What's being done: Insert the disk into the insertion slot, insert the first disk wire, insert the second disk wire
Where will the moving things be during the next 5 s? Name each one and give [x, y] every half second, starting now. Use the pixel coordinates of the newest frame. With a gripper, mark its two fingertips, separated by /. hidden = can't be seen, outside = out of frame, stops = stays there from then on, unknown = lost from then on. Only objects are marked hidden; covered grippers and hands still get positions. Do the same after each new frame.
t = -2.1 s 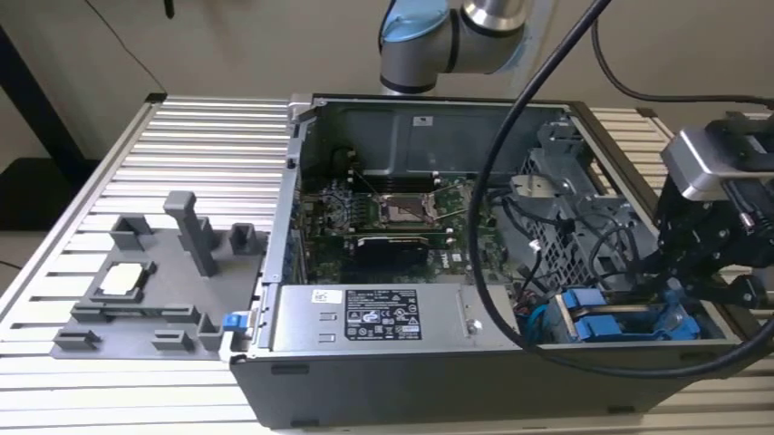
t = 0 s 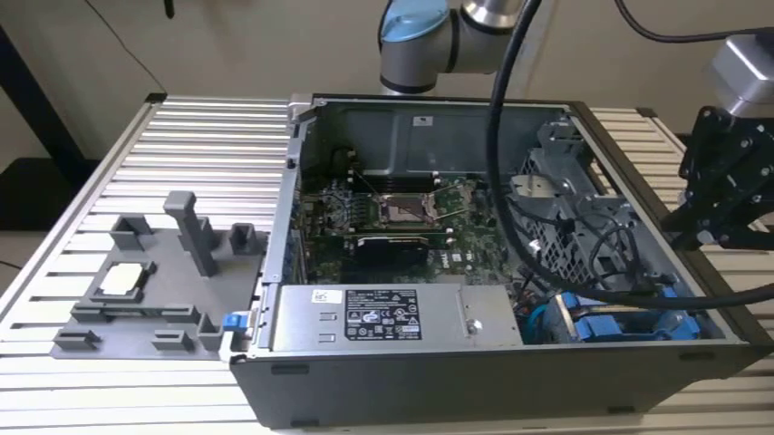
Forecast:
gripper: [672, 228]/[681, 245] [659, 211]/[667, 227] [648, 197]/[655, 212] [646, 195]/[654, 210] [634, 195]/[642, 210] [613, 196]/[619, 211] [590, 196]/[596, 211] [569, 197]/[574, 212] [567, 197]/[573, 212] [568, 204]/[574, 219] [563, 203]/[569, 217]

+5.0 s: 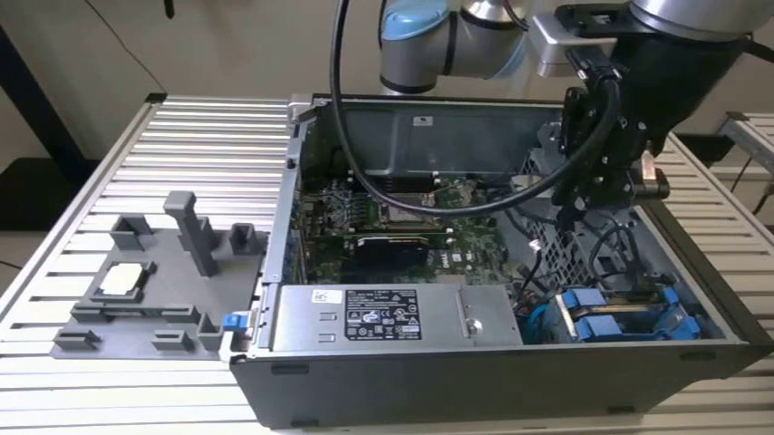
gripper: [563, 203]/[569, 217] [561, 202]/[568, 215] [561, 206]/[568, 219] [559, 208]/[567, 221] [560, 212]/[568, 225] [559, 213]/[567, 226] [559, 216]/[567, 228] stops

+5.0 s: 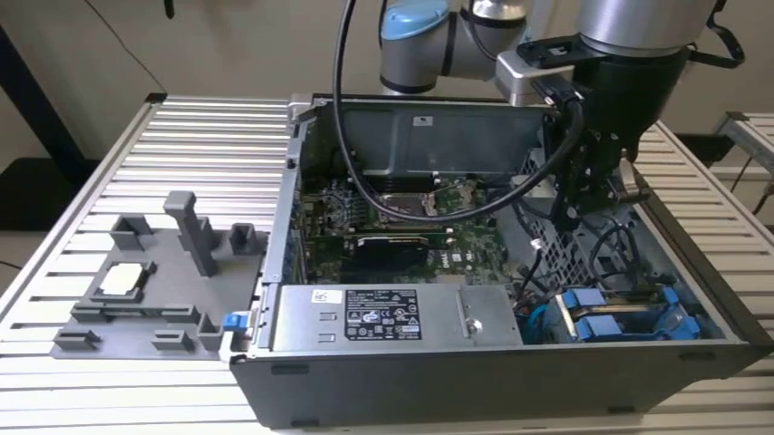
black disk cable: [543, 220] [545, 221] [548, 224] [555, 230] [563, 236] [570, 241] [572, 242] [575, 242] stops
gripper: [561, 221]/[564, 225] [562, 222]/[565, 226] [569, 229]/[572, 233] [580, 242]/[583, 246] [592, 255]/[595, 260] [605, 269]/[608, 275] [618, 282]/[622, 288] [617, 278]/[621, 283] [611, 264]/[614, 269] [614, 262]/[618, 267] [621, 261]/[624, 267]

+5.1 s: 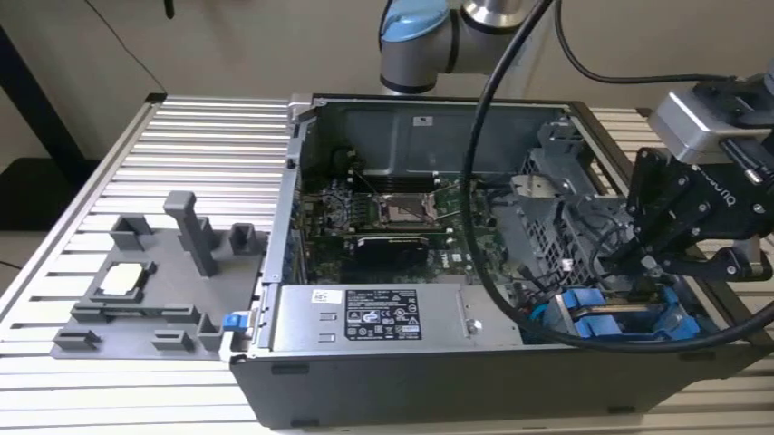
gripper: [623, 261]/[626, 267] [629, 260]/[632, 266] [628, 260]/[631, 266] [632, 271]/[635, 277] [635, 278]/[638, 284] [633, 275]/[636, 281] [631, 274]/[634, 280] [631, 277]/[634, 283] [628, 279]/[630, 285] stops

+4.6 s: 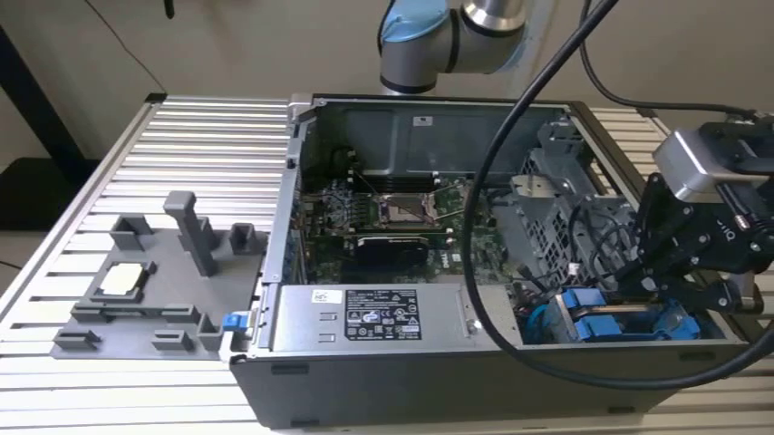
gripper: [625, 279]/[628, 285] [624, 278]/[626, 284] [625, 279]/[627, 285] [625, 280]/[628, 285] [624, 283]/[627, 288] [624, 283]/[626, 289] [622, 279]/[628, 293] [630, 270]/[636, 283] [642, 255]/[649, 269] [654, 242]/[661, 256] [654, 242]/[661, 256]

